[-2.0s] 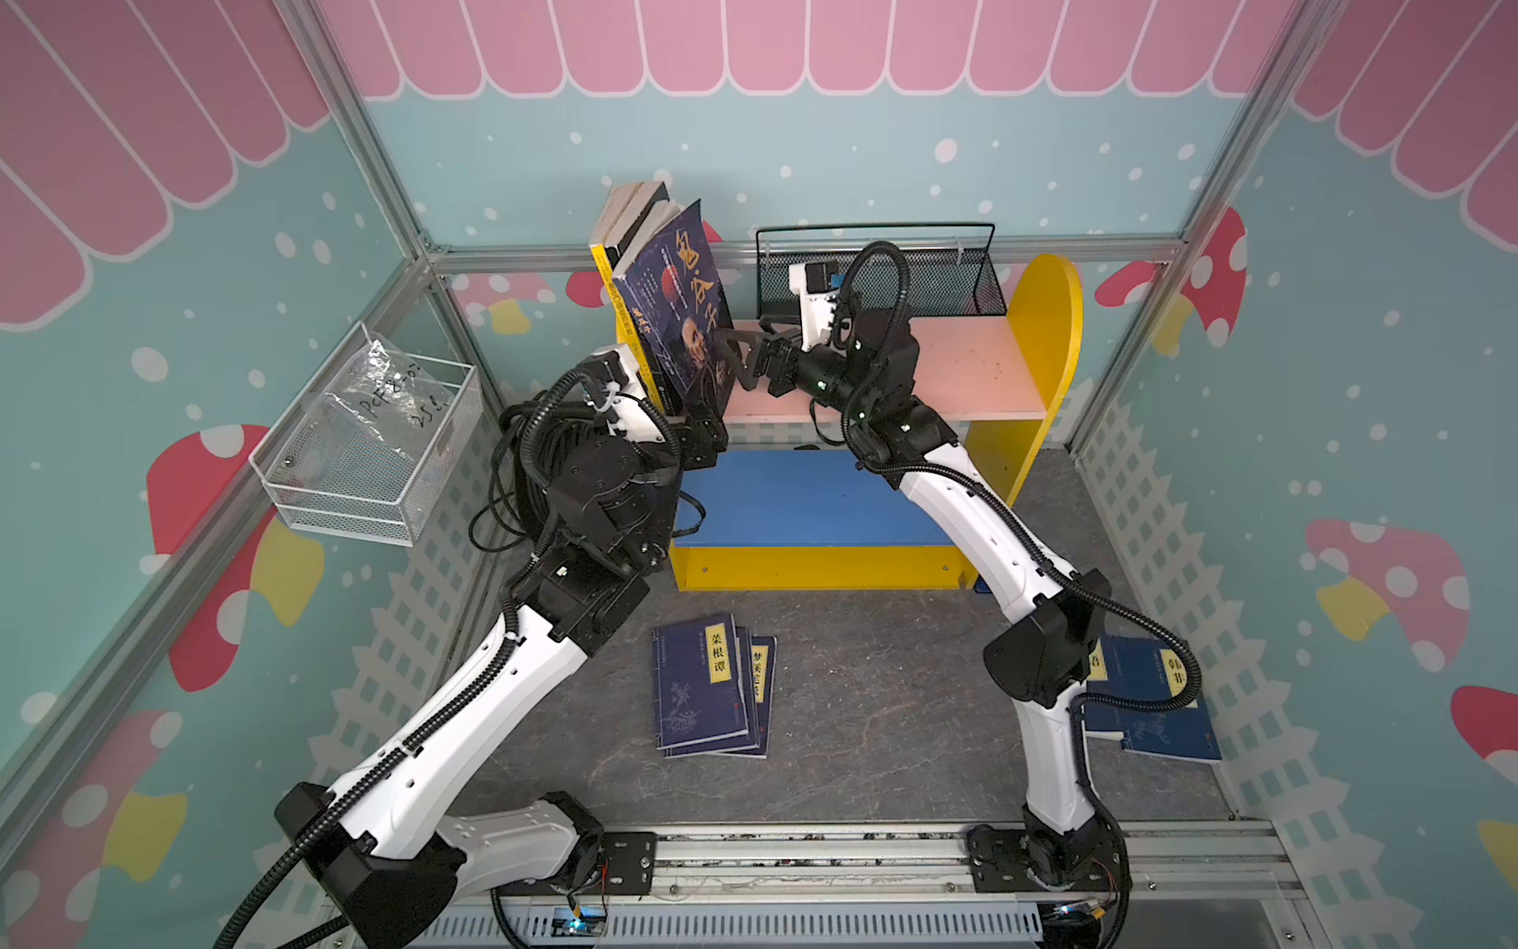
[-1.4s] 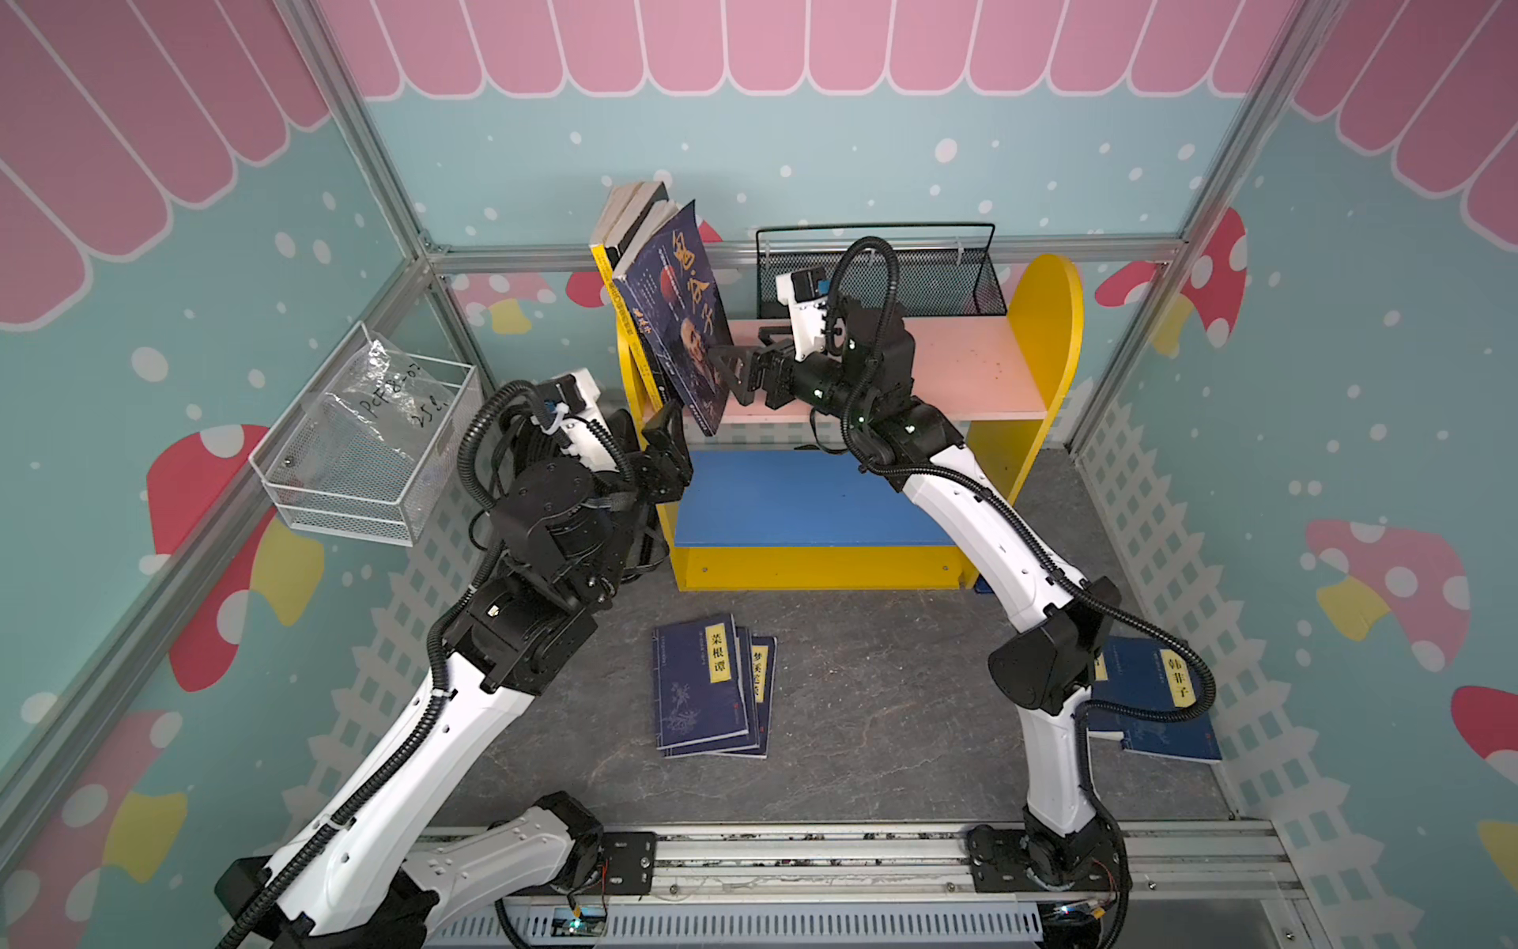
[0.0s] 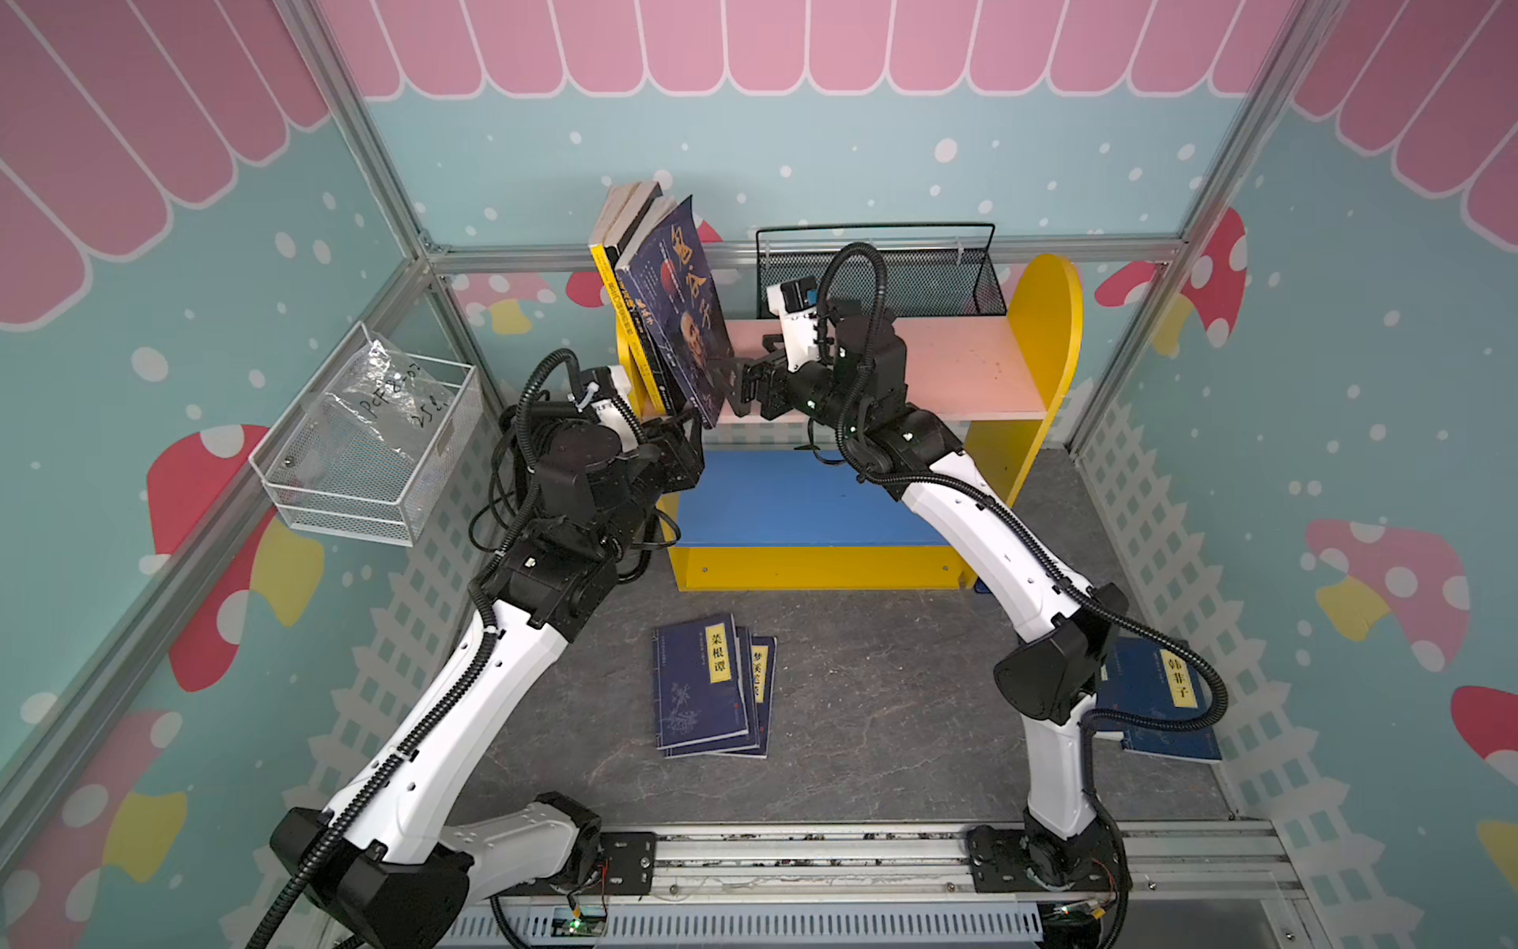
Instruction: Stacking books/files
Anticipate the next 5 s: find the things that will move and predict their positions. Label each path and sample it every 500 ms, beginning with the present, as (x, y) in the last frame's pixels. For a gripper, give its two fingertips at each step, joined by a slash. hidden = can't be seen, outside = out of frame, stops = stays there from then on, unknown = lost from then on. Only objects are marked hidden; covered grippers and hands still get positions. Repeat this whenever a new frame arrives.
robot's left gripper: (663, 421)/(697, 413) (645, 413)/(678, 403) (646, 415)/(679, 405) (661, 428)/(692, 419) (665, 422)/(695, 413) (665, 421)/(696, 412) (663, 420)/(693, 410) (648, 411)/(677, 400) (630, 405)/(659, 393) (649, 402)/(678, 391) (643, 397)/(671, 386)

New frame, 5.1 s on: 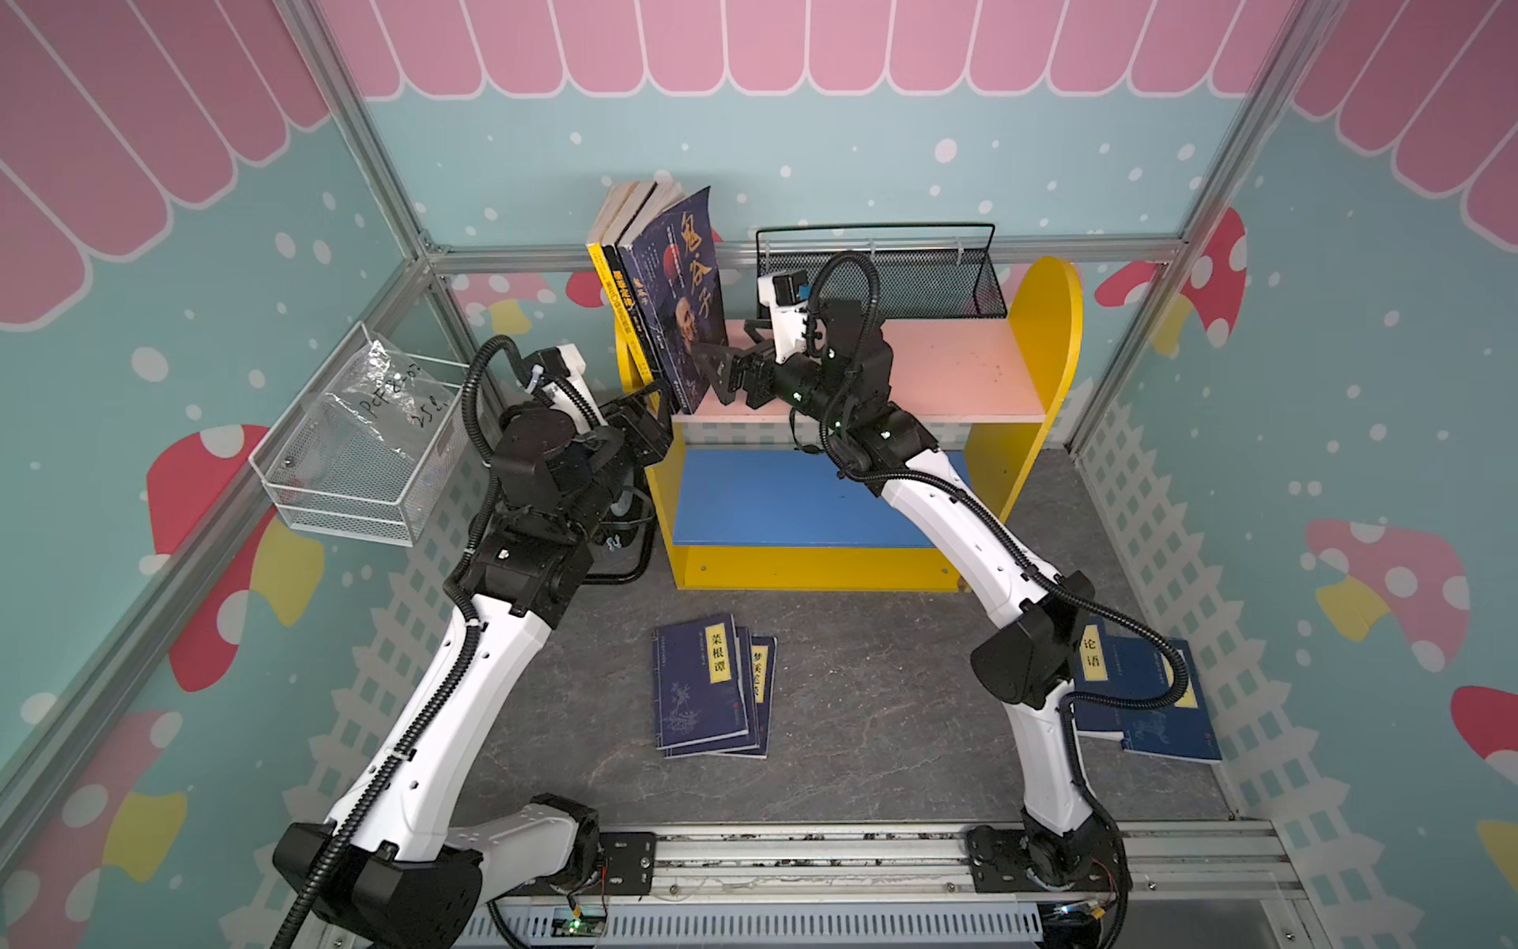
navy book with yellow label: (700, 679) (700, 679) (700, 679) (700, 679) (700, 679) (700, 679) (706, 675) (717, 668) (728, 662) (765, 663) (795, 664)
navy book with yellow label: (709, 688) (709, 688) (709, 688) (709, 688) (709, 688) (709, 688) (714, 685) (721, 681) (728, 676) (769, 677) (802, 679)
navy book with yellow label: (726, 693) (726, 693) (726, 693) (726, 693) (726, 693) (726, 693) (727, 692) (729, 691) (731, 690) (774, 692) (809, 693)
robot's left gripper: (636, 395)/(664, 383) (615, 398)/(644, 385) (610, 420)/(650, 399) (591, 485)/(637, 449) (587, 587)/(636, 542) (638, 693)/(683, 651) (663, 700)/(707, 665) (678, 683)/(722, 655) (700, 679)/(746, 656) (756, 683)/(794, 652) (751, 707)/(793, 677)
robot's right gripper: (696, 348)/(744, 327) (700, 351)/(749, 328) (719, 364)/(770, 339) (766, 409)/(818, 381) (812, 509)/(859, 486) (780, 623)/(827, 607) (754, 669)/(803, 664) (732, 685)/(780, 685) (731, 683)/(777, 684) (783, 677)/(834, 677) (797, 660)/(847, 663)

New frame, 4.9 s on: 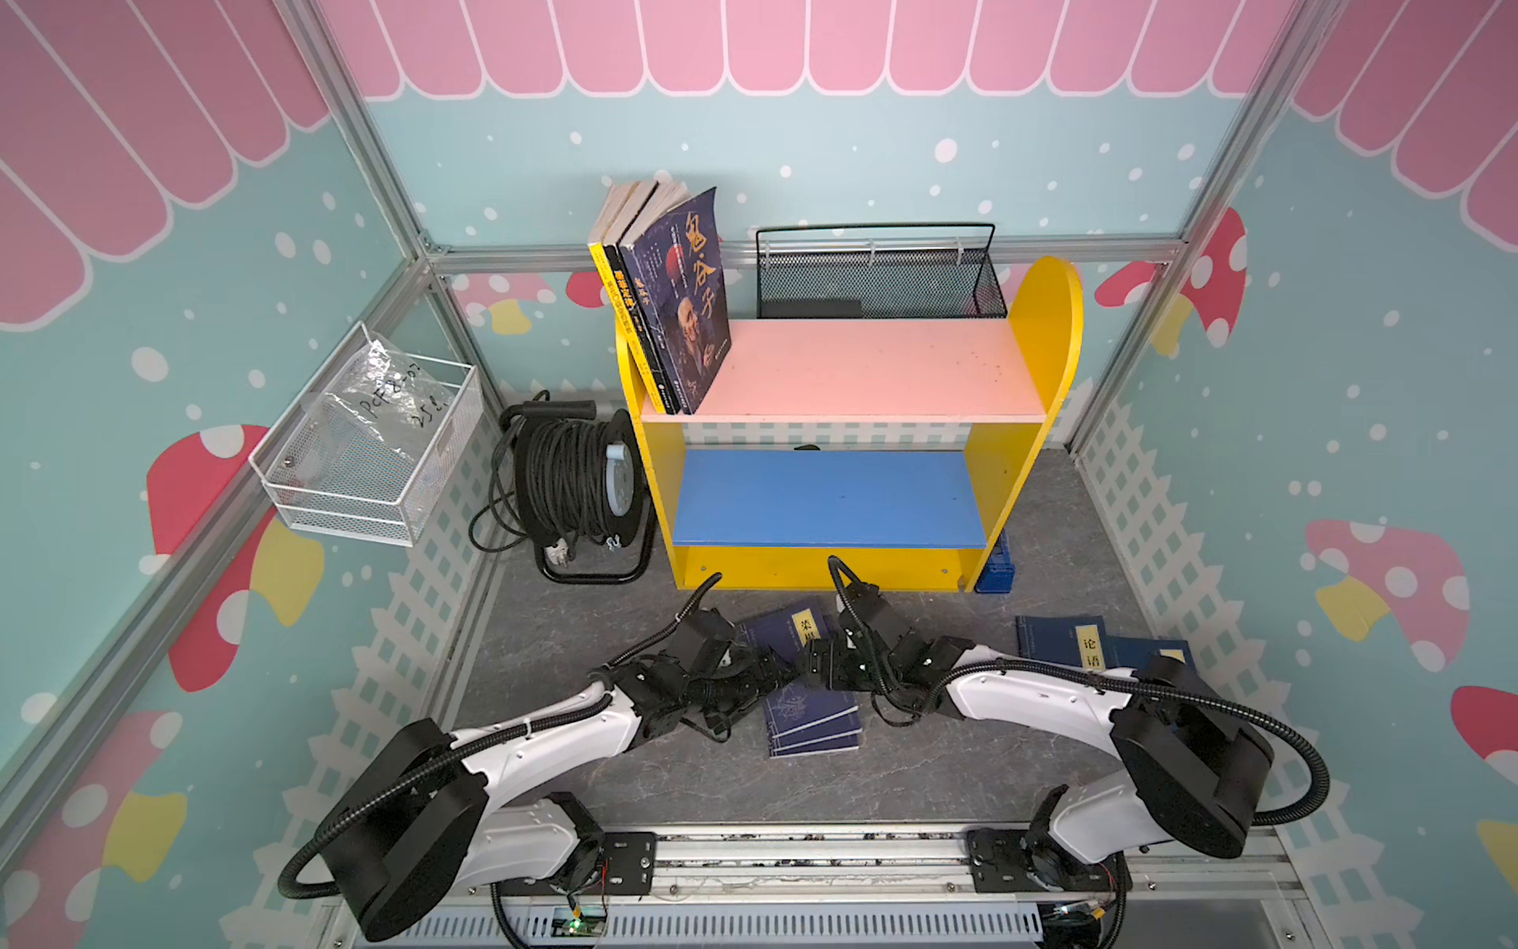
robot's left gripper: (755, 705)/(797, 674) (755, 713)/(799, 684) (768, 711)/(806, 682) (761, 692)/(801, 664) (754, 687)/(796, 662) (753, 687)/(794, 664) (758, 690)/(794, 670) (760, 692)/(794, 674) (761, 691)/(795, 673) (743, 687)/(776, 667) (728, 713)/(764, 691)
robot's right gripper: (797, 662)/(847, 665) (794, 665)/(843, 669) (797, 661)/(841, 668) (791, 661)/(835, 667) (792, 662)/(838, 667) (789, 657)/(837, 659) (794, 661)/(841, 662) (789, 648)/(832, 648) (807, 656)/(836, 658) (801, 666)/(822, 668) (795, 673)/(815, 675)

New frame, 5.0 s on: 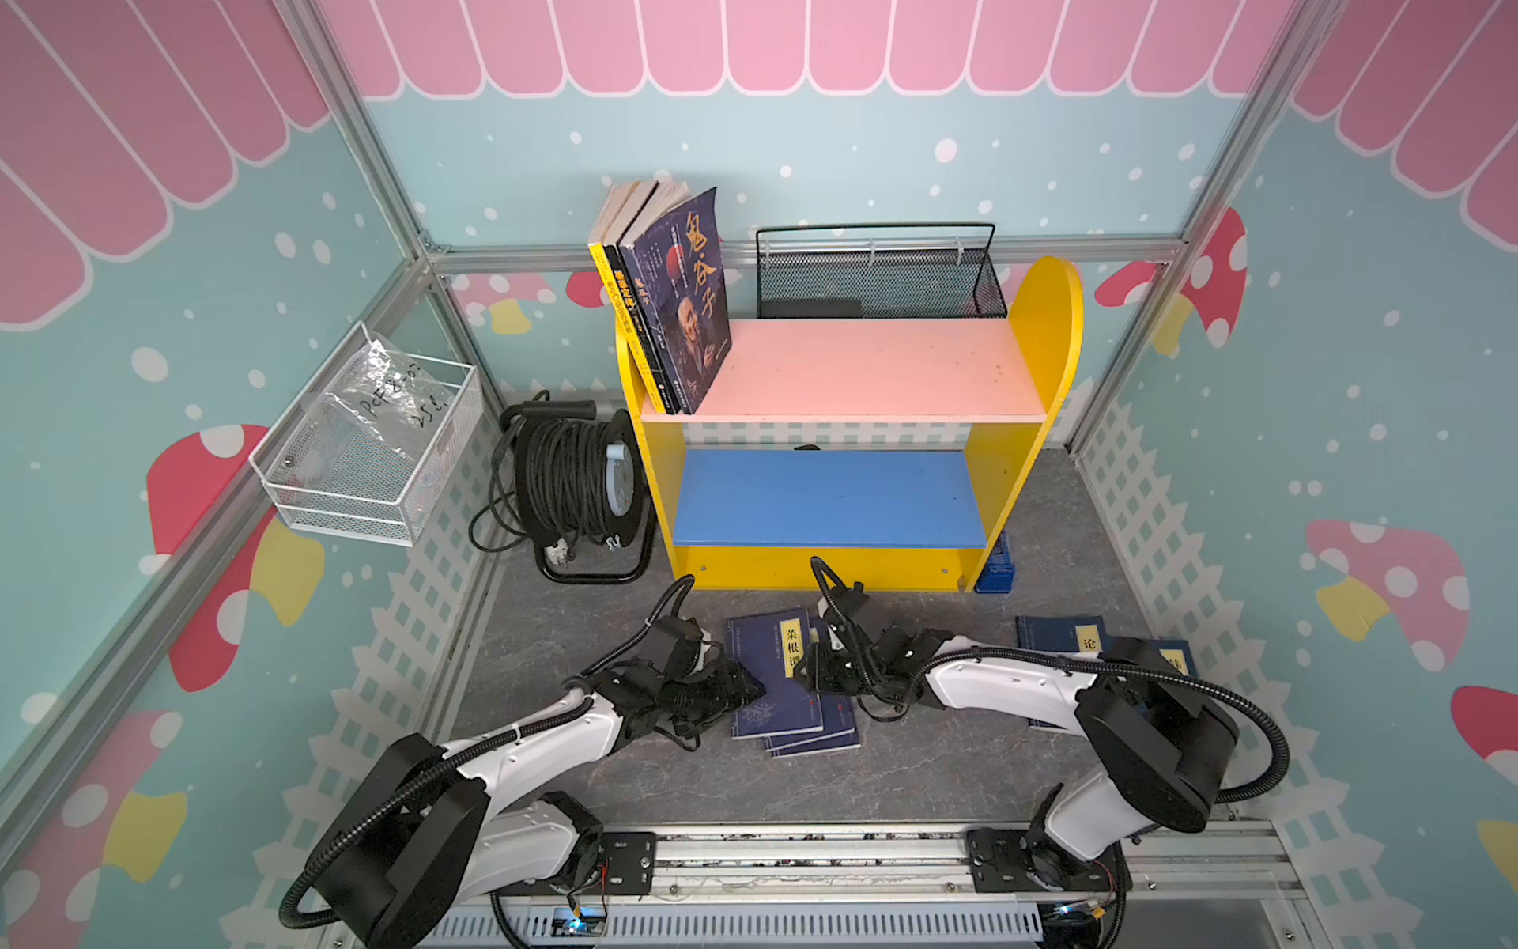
navy book with yellow label: (773, 671) (770, 670) (766, 662) (761, 614) (792, 553) (785, 529) stops
robot's left gripper: (728, 713)/(764, 691) (747, 714)/(771, 697) (755, 693)/(758, 691) (752, 643)/(755, 641) (776, 584)/(779, 583) (771, 561)/(774, 559) (767, 552)/(769, 550) stops
robot's right gripper: (795, 673)/(815, 675) (791, 671)/(810, 673) (785, 666)/(805, 668) (782, 619)/(822, 622) (830, 582)/(879, 588) (824, 591)/(861, 598) (796, 596)/(816, 593) (800, 593)/(810, 587) (807, 584)/(813, 579) stops

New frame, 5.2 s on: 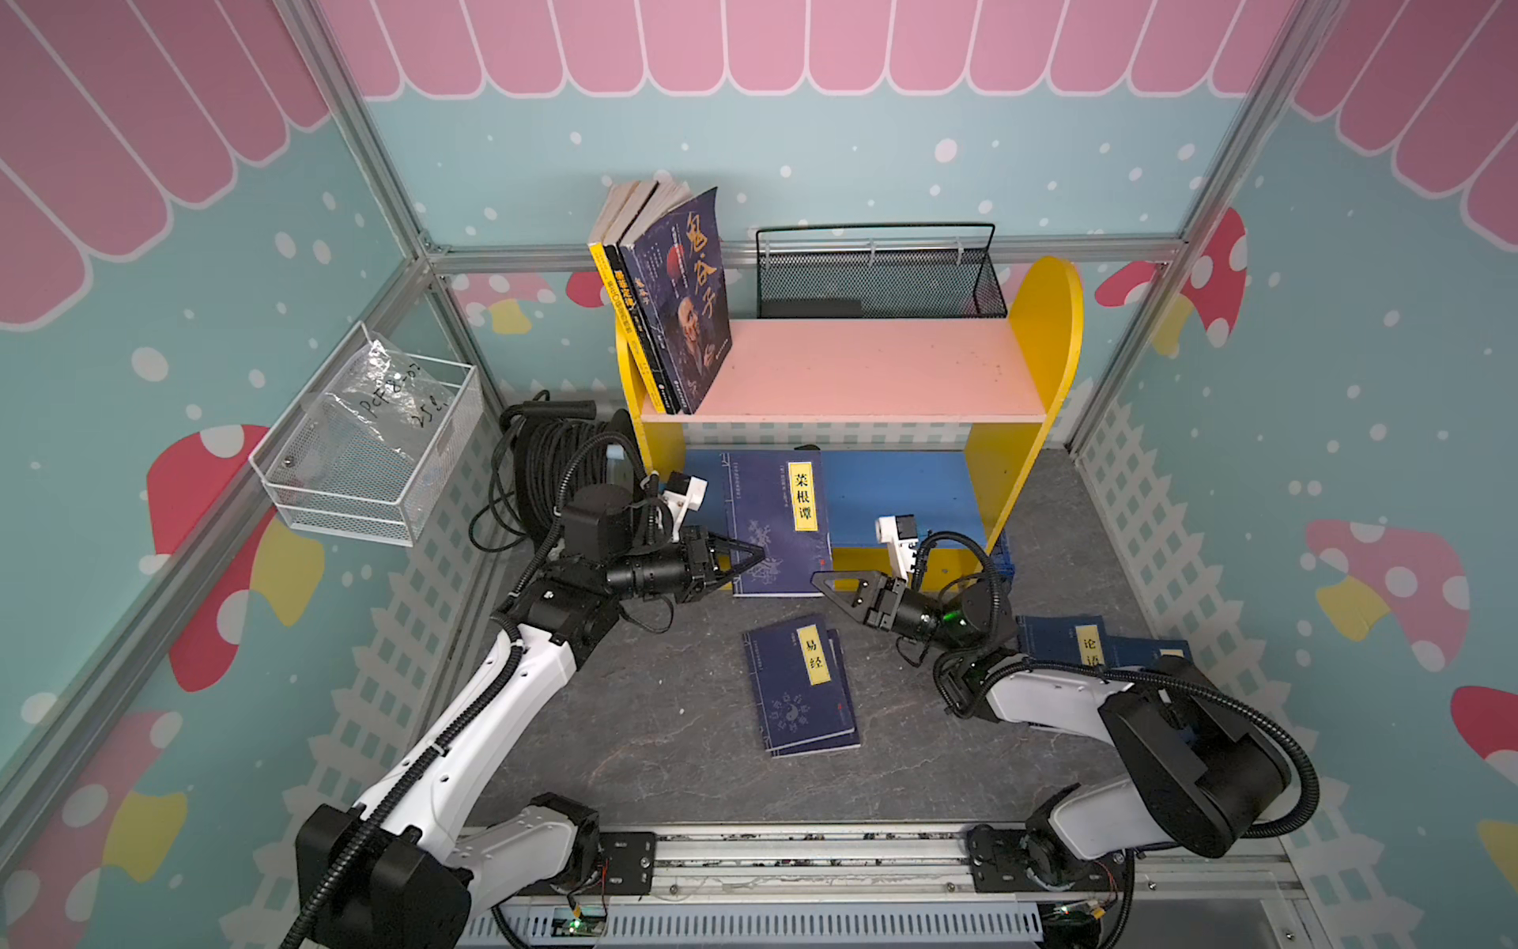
navy book with yellow label: (778, 524) (780, 513) (779, 501) (743, 502) (719, 499) stops
robot's left gripper: (760, 557)/(761, 555) (751, 555)/(766, 540) (715, 556)/(747, 530) (637, 557)/(682, 533) (619, 580)/(669, 552) (618, 589)/(668, 560) (618, 605)/(666, 575) (618, 610)/(666, 579) stops
robot's right gripper: (815, 576)/(814, 576) (816, 569)/(815, 570) (804, 536)/(804, 538) (770, 524)/(771, 526) (736, 525)/(737, 527) (738, 522)/(739, 524) (739, 522)/(740, 524) (738, 523)/(741, 526) (739, 519)/(748, 528) (745, 500)/(763, 513) (738, 516)/(747, 521)

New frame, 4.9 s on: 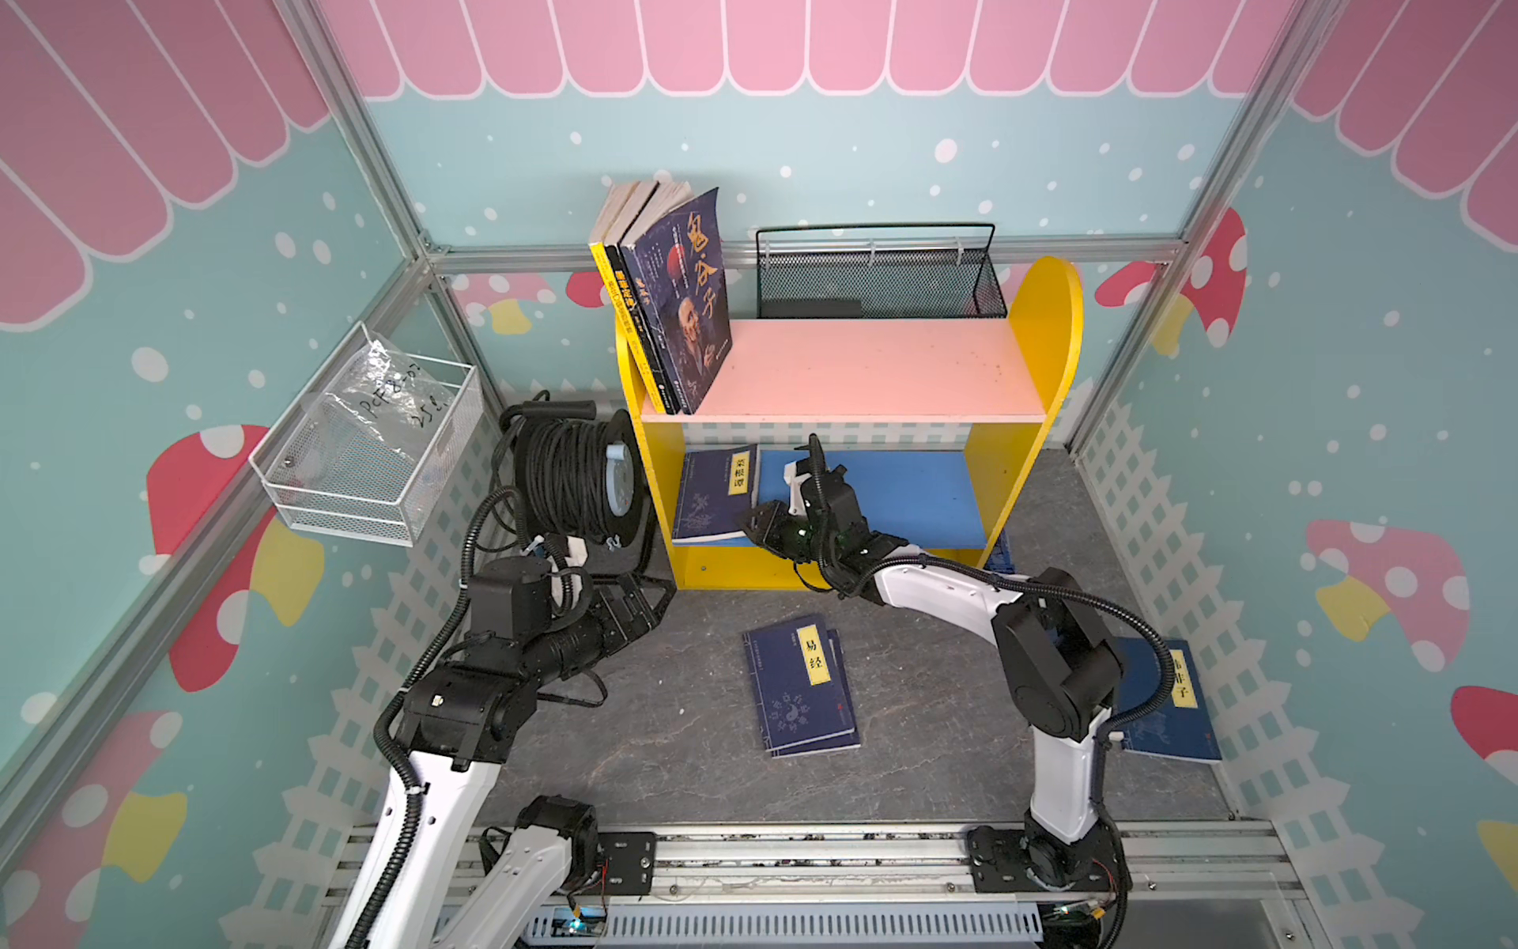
robot's left gripper: (625, 619)/(671, 588) (625, 621)/(670, 591) (625, 622)/(671, 592) (626, 626)/(672, 595) (630, 627)/(675, 597) (653, 650)/(694, 618) (700, 697)/(739, 667) (746, 699)/(781, 669) (765, 686)/(796, 656) (768, 673)/(791, 652) (771, 679)/(781, 670)
robot's right gripper: (738, 516)/(747, 522) (738, 514)/(753, 523) (728, 507)/(745, 516) (723, 515)/(752, 526) (735, 518)/(767, 529) (786, 540)/(826, 545) (821, 661)/(861, 657) (806, 698)/(854, 691) (795, 700)/(840, 692) stops

